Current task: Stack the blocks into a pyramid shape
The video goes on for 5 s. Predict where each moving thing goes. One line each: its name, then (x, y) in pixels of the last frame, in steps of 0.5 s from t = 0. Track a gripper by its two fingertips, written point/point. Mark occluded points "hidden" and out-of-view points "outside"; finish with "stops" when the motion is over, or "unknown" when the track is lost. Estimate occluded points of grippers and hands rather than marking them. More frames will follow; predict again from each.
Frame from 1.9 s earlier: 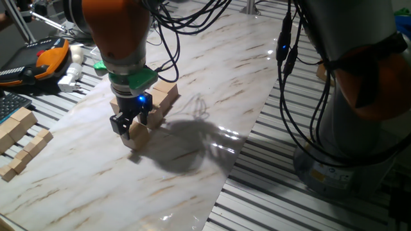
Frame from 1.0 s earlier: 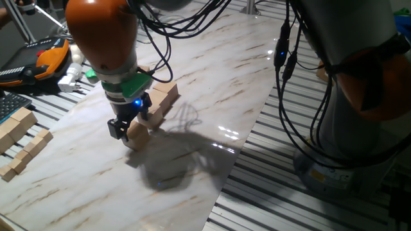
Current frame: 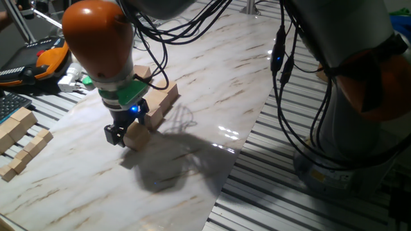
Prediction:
wooden cube: (137, 137) (137, 135) (138, 134) (141, 115) (141, 94) (148, 85) (158, 81) stops
gripper: (121, 143)/(141, 124) (125, 142)/(139, 127) (127, 138)/(139, 125) (131, 121)/(143, 108) (133, 96)/(144, 84) (142, 90)/(152, 78) (151, 84)/(161, 74) stops

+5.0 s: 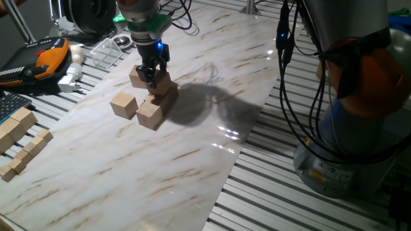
gripper: (153, 86)/(163, 75) (152, 86)/(164, 74) (144, 83)/(157, 70) (128, 85)/(147, 68) (116, 90)/(133, 74) (113, 94)/(129, 78) (111, 96)/(128, 81) (112, 99)/(129, 83) stops

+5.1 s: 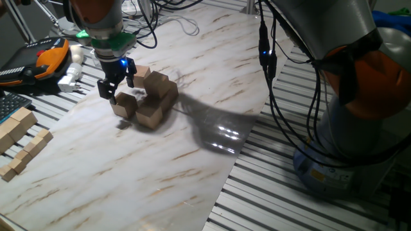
gripper: (113, 102)/(129, 87) (113, 102)/(129, 87) (113, 102)/(129, 87) (113, 103)/(129, 88) (113, 106)/(130, 91) (115, 107)/(128, 95) stops

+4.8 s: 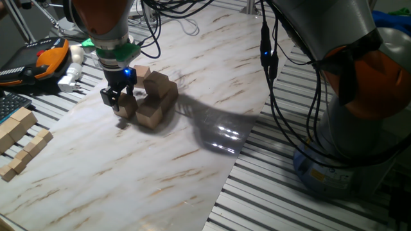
wooden cube: (125, 106) (125, 106) (125, 106) (124, 106) (124, 105) (128, 97) (133, 92) (138, 93) (143, 93) stops
gripper: (115, 108)/(128, 97) (115, 108)/(128, 97) (115, 109)/(128, 97) (117, 108)/(127, 98) (117, 107)/(127, 97) (119, 100)/(130, 89) (129, 92)/(139, 81) (133, 92)/(142, 81) (136, 95)/(146, 83) stops

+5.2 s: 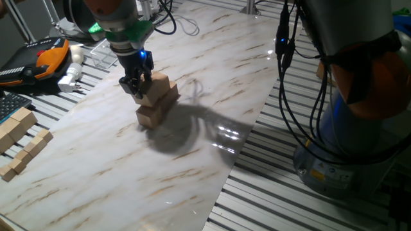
gripper: (139, 96)/(148, 84) (139, 96)/(148, 84) (140, 96)/(148, 84) (140, 96)/(149, 84) (140, 96)/(149, 84) (139, 97)/(150, 82) (135, 87)/(146, 72) (132, 78)/(147, 63) (131, 79)/(145, 63) (131, 79)/(145, 65) (132, 78)/(145, 68)

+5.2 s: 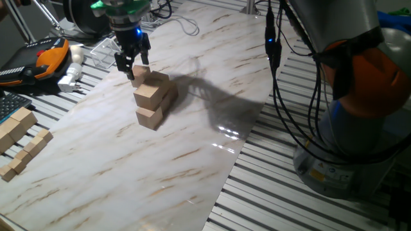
wooden cube: (140, 77) (140, 77) (140, 77) (140, 77) (140, 77) (140, 77) (140, 77) (141, 75) (146, 68) (144, 64) (141, 63)
gripper: (132, 78)/(144, 66) (129, 70)/(143, 57) (129, 72)/(141, 59) (130, 76)/(139, 61) (131, 77)/(140, 62) (133, 77)/(140, 65) (134, 79)/(141, 67) (135, 75)/(140, 66) (139, 69)/(147, 61) (135, 58)/(144, 50) (133, 61)/(142, 54)

